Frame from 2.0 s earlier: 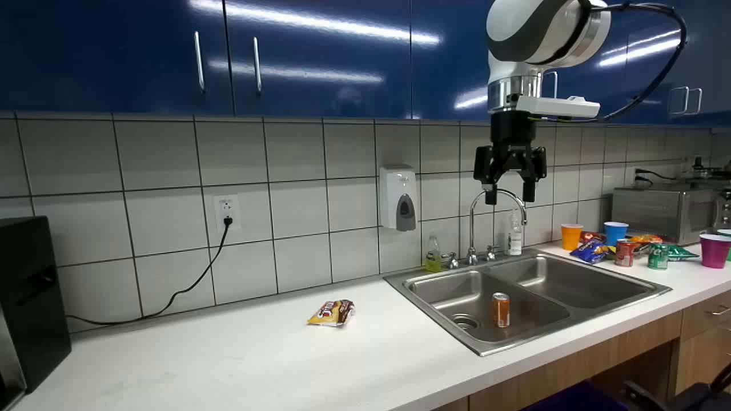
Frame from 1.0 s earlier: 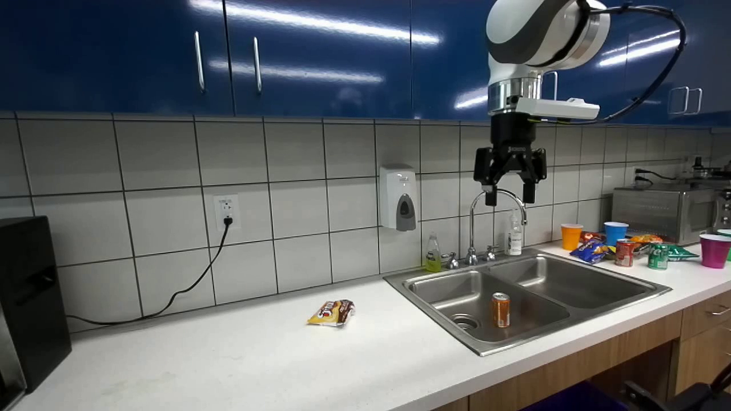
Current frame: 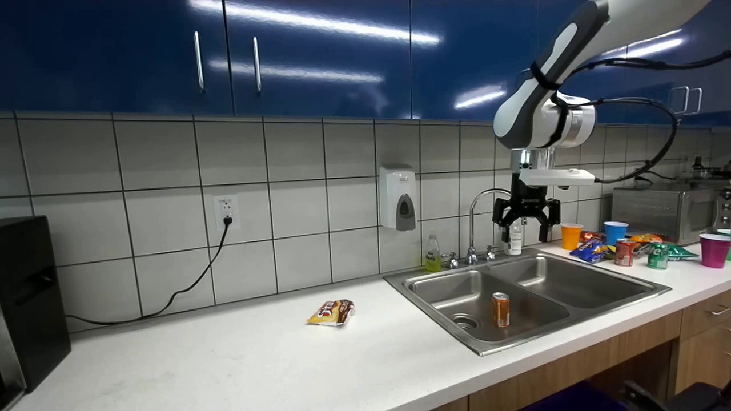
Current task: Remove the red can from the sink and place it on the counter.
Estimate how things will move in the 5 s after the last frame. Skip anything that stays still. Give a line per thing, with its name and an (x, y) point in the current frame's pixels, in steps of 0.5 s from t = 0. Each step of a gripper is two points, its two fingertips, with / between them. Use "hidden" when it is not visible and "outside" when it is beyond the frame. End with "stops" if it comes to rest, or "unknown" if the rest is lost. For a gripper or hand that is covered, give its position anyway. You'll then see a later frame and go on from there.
gripper: (541, 241)/(508, 242) (552, 254)/(519, 256) (538, 264)/(509, 266) (529, 275)/(501, 278) (528, 285)/(501, 288) (521, 293)/(496, 296) (518, 298)/(493, 300) (516, 302)/(491, 304) (514, 301)/(489, 303) (510, 305)/(492, 307) (508, 304)/(491, 306)

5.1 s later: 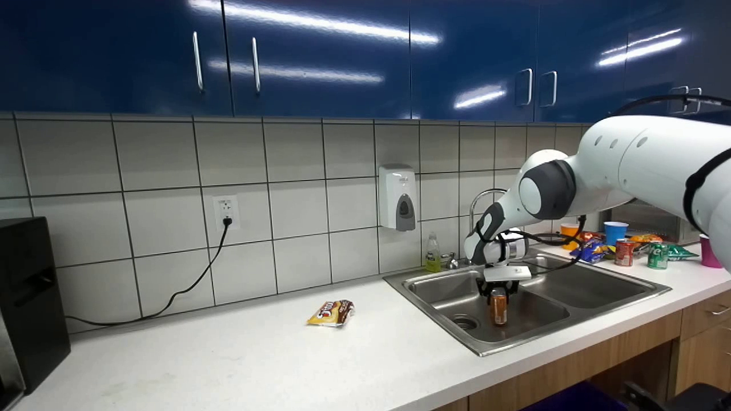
orange-red can: (498, 306) (490, 295) (487, 291) (490, 288) (496, 288) (501, 289) (491, 289) (464, 297) (449, 312) (435, 325) (434, 326)
gripper: (506, 302)/(490, 304) (497, 291)/(481, 293) (493, 286)/(477, 288) (498, 284)/(480, 285) (505, 286)/(486, 288) (511, 283)/(491, 285) (501, 281)/(481, 285) (470, 288)/(451, 292) (451, 302)/(432, 308) (441, 316)/(423, 322) (439, 314)/(419, 322)

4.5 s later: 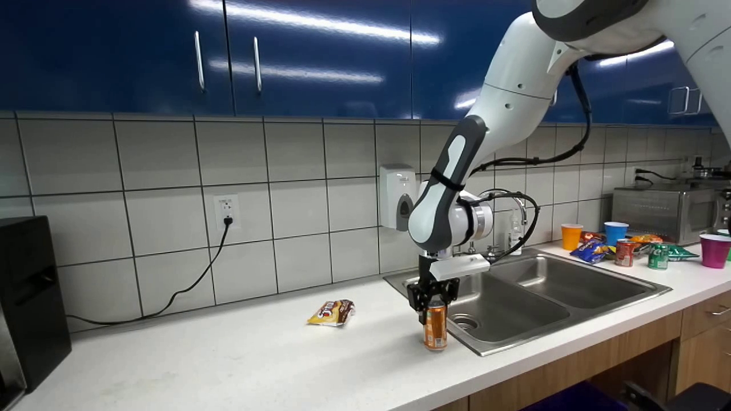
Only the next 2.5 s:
gripper: (441, 316)/(423, 322) (439, 315)/(419, 322) (440, 308)/(414, 317) (437, 296)/(411, 305) (434, 288)/(408, 297) (439, 280)/(413, 289)

